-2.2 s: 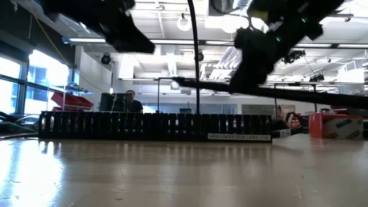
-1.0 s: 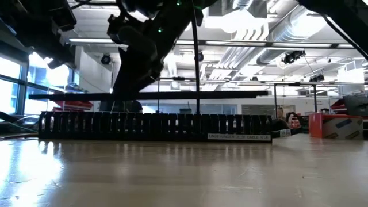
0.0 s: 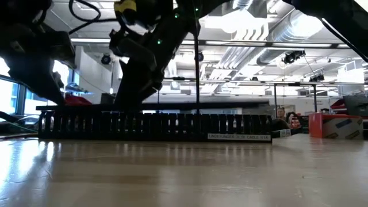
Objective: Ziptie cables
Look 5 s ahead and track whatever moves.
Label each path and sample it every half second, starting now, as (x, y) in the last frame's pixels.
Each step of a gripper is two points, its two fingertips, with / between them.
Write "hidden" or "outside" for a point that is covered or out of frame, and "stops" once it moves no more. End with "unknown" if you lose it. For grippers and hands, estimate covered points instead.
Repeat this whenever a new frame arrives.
long black duct cover: (152, 106) (153, 108) (154, 110) (153, 111) (154, 111) (157, 113) (152, 112) stops
black slotted cable duct: (155, 126) (155, 127) (155, 127) (154, 127) (154, 127) (155, 127) (149, 127) stops
black cable tie: (197, 60) (199, 72) (202, 83) (202, 80) (205, 113) (212, 149) (207, 148) (215, 147) (220, 147) (219, 148) (217, 150)
robot's left gripper: (64, 102)/(64, 102) (68, 99)/(68, 99) (65, 108)/(65, 108) (68, 112)/(68, 112) (92, 102)/(92, 102) (96, 120)/(96, 120) (106, 114)/(106, 114) (108, 123)/(108, 123) stops
robot's right gripper: (117, 104)/(124, 107) (118, 108)/(124, 111) (119, 109)/(125, 112) (120, 110)/(126, 113) (118, 109)/(124, 111) (121, 115)/(128, 117) (115, 113)/(123, 116) (123, 107)/(127, 109) (159, 80)/(158, 82) (186, 99)/(185, 101) (199, 110)/(199, 110)

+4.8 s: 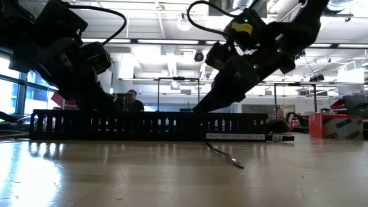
long black duct cover: (150, 114) (149, 114) (147, 114) (147, 114) (147, 114) (147, 114) (129, 114) (128, 114) (138, 114) (151, 114) (166, 115)
black slotted cable duct: (148, 127) (146, 127) (144, 127) (145, 127) (145, 127) (145, 127) (123, 127) (123, 127) (136, 127) (151, 127) (166, 127)
black cable tie: (217, 150) (217, 150) (217, 149) (218, 149) (220, 149) (220, 149) (195, 149) (195, 149) (213, 150) (223, 149) (227, 148)
bundle of cables: (144, 135) (143, 135) (141, 135) (141, 135) (141, 135) (141, 135) (121, 135) (121, 135) (133, 135) (147, 135) (161, 134)
robot's left gripper: (108, 121)/(108, 121) (108, 121)/(108, 121) (115, 109)/(115, 109) (80, 88)/(80, 88) (14, 95)/(14, 95) (22, 137)/(22, 137) (53, 130)/(53, 130) (51, 112)/(51, 112) outside (50, 139)/(50, 139) (64, 135)/(64, 135)
robot's right gripper: (197, 118)/(197, 118) (211, 90)/(211, 90) (225, 117)/(225, 117) (224, 102)/(224, 102) (257, 107)/(257, 107) (254, 122)/(254, 122) (238, 122)/(239, 122) (257, 121)/(257, 121) (254, 122)/(254, 122) (256, 126)/(256, 126) (270, 124)/(270, 124)

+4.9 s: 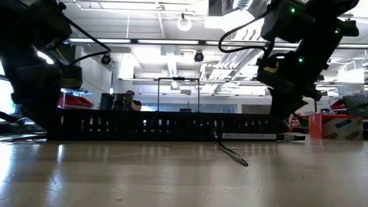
long black duct cover: (163, 114) (179, 115) (183, 115) (183, 115) (181, 115) (184, 115) (188, 116) (191, 116) stops
black slotted cable duct: (162, 127) (179, 126) (183, 126) (183, 126) (181, 126) (184, 126) (187, 126) (190, 126) stops
black cable tie: (226, 148) (233, 146) (229, 145) (228, 145) (224, 144) (221, 143) (219, 142) (224, 142) (227, 143) stops
bundle of cables: (158, 135) (176, 134) (181, 134) (180, 134) (180, 134) (183, 134) (187, 133) (190, 133) stops
robot's left gripper: (61, 136)/(61, 136) (84, 130)/(84, 130) (97, 89)/(97, 89) (117, 78)/(117, 78) (103, 114)/(103, 114) (104, 120)/(104, 120) (119, 112)/(119, 112) (138, 64)/(138, 64) (113, 74)/(113, 74) (102, 74)/(102, 74) (103, 78)/(103, 78)
robot's right gripper: (269, 123)/(269, 123) (286, 128)/(286, 128) (293, 106)/(293, 106) (244, 89)/(244, 89) (249, 122)/(249, 122) (252, 123)/(252, 123) (252, 119)/(252, 119) (266, 56)/(266, 56) (288, 63)/(288, 63) (287, 59)/(287, 59) (288, 64)/(288, 64)

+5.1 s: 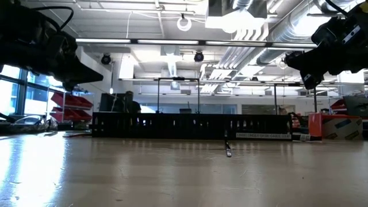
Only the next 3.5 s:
robot's left gripper: (103, 77)/(103, 77) (100, 57)/(100, 57) (100, 47)/(100, 47) (98, 45)/(98, 45) (87, 35)/(87, 35) stops
robot's right gripper: (288, 64)/(288, 64) (296, 41)/(296, 41) stops

